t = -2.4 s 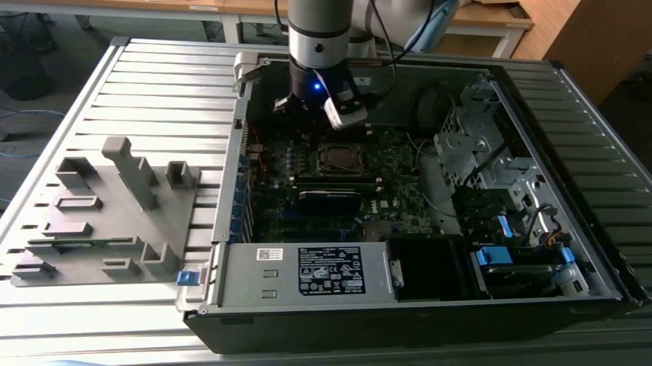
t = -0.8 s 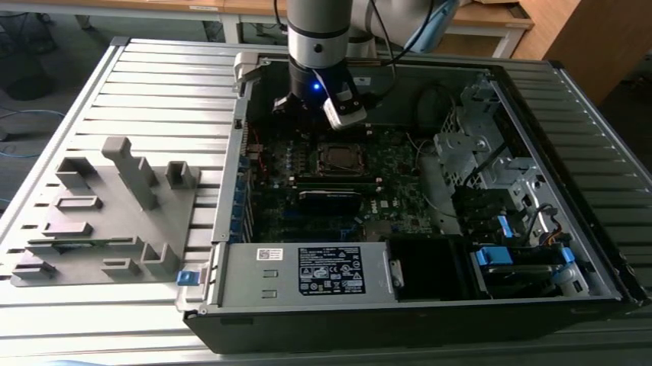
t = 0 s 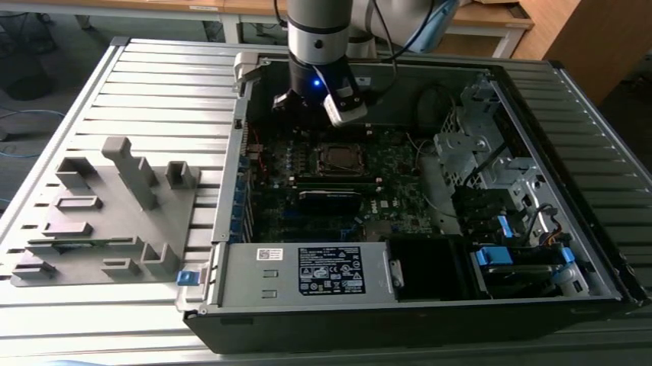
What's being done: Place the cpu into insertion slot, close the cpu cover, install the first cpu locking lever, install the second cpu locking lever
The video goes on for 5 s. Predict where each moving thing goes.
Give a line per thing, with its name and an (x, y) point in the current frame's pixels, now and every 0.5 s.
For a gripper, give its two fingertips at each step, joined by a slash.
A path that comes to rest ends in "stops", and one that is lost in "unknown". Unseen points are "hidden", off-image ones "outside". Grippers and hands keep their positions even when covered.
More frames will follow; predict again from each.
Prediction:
gripper: (317, 146)/(317, 146) (317, 145)/(317, 145) (317, 145)/(317, 145) (312, 145)/(311, 145) (306, 145)/(306, 145) (306, 145)/(305, 145) (310, 145)/(309, 145) (318, 145)/(317, 145) (328, 145)/(328, 145) (336, 145)/(335, 145) (337, 145)/(337, 145)

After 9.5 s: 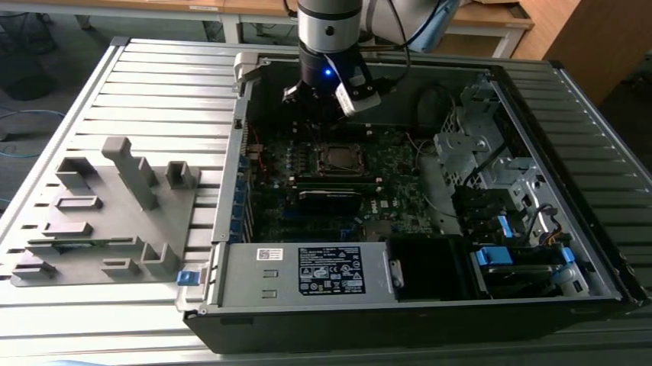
gripper: (328, 139)/(327, 139) (327, 139)/(326, 139) (320, 139)/(320, 139) (320, 139)/(320, 139) (320, 136)/(320, 136) (317, 136)/(316, 136) (314, 136)/(314, 136) (314, 136)/(314, 136) (314, 134)/(314, 134) (314, 134)/(314, 134) (309, 134)/(308, 134)

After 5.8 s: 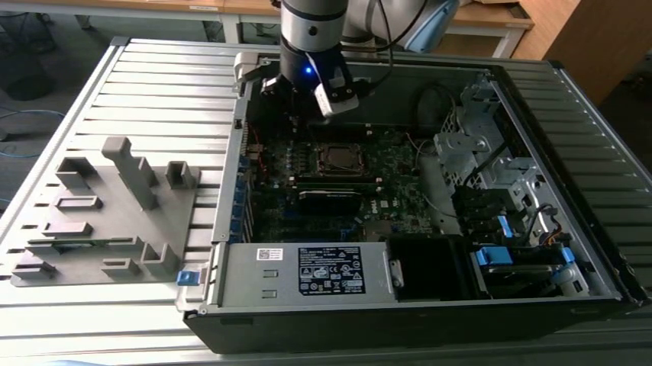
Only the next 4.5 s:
metal cpu locking lever: (311, 133) (311, 133) (311, 133) (311, 133) (311, 133) (311, 132) (312, 130) (317, 129) (326, 131) (335, 135)
gripper: (305, 133)/(305, 133) (304, 130)/(304, 130) (297, 131)/(297, 131) (296, 128)/(296, 128) (296, 126)/(296, 126) (298, 124)/(298, 124) (303, 123)/(303, 123) (310, 123)/(309, 123) (319, 123)/(319, 123) (327, 123)/(327, 123)

